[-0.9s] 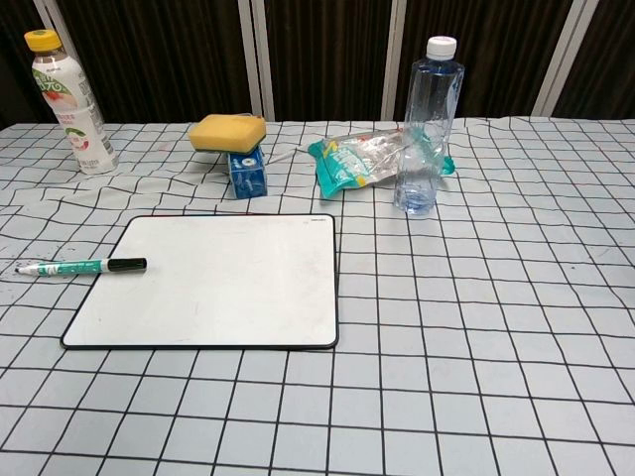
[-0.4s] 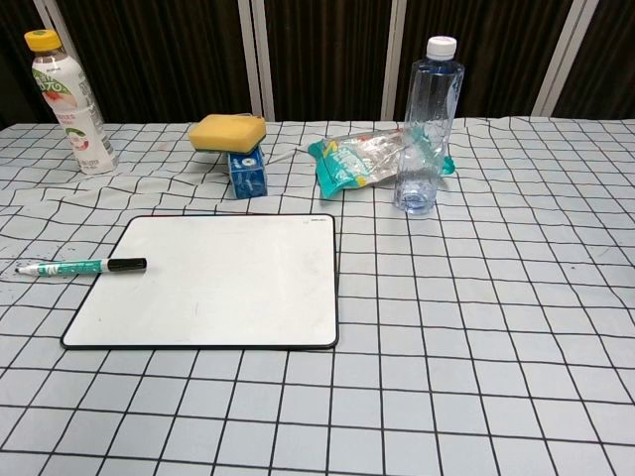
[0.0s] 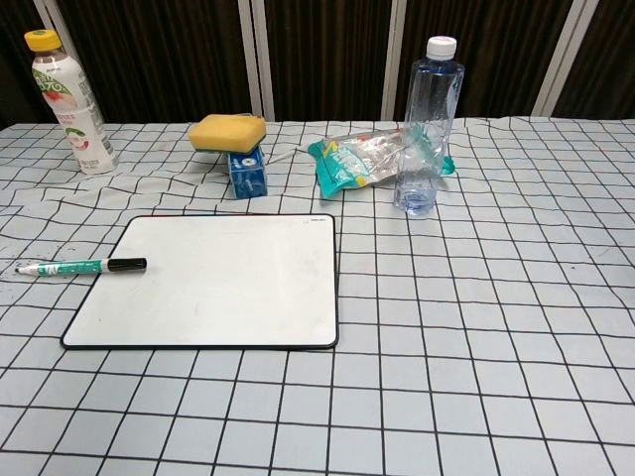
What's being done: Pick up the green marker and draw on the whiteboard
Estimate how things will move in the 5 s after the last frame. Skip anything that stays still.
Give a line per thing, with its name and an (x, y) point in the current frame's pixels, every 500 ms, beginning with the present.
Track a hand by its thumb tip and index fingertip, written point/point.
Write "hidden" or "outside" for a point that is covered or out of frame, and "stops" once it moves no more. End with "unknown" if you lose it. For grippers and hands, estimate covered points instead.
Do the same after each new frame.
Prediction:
green marker with black cap: (81, 267) (81, 267) (82, 266) (84, 265) (110, 237) (196, 188) (263, 197) (276, 216) (222, 205) (206, 170) (270, 210)
robot hand with orange thumb: outside (25, 264)/(38, 231) (69, 270)/(76, 244) (95, 275)/(96, 256) (120, 247)/(117, 229) (204, 197)/(196, 180) (271, 206)/(263, 190) (284, 225)/(276, 208) (228, 212)/(222, 196) (213, 178)/(206, 162) (278, 220)/(270, 202)

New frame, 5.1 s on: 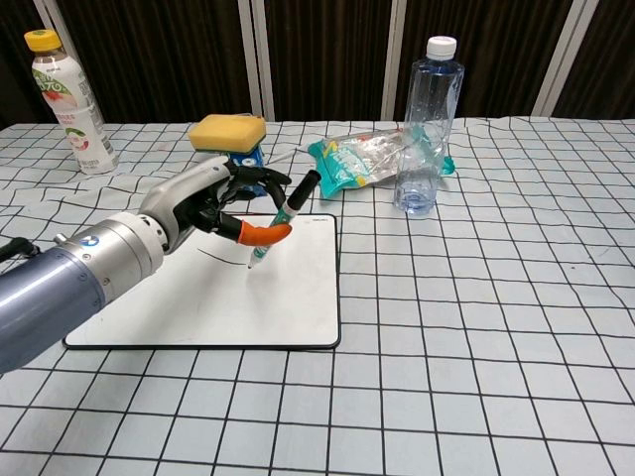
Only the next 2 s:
green marker with black cap: (283, 218) (290, 227) (241, 240) (163, 216) (113, 203)
robot hand with orange thumb: (291, 228)/(283, 210) (297, 235)/(289, 218) (247, 249)/(240, 231) (170, 226)/(163, 207) (122, 214)/(119, 193)

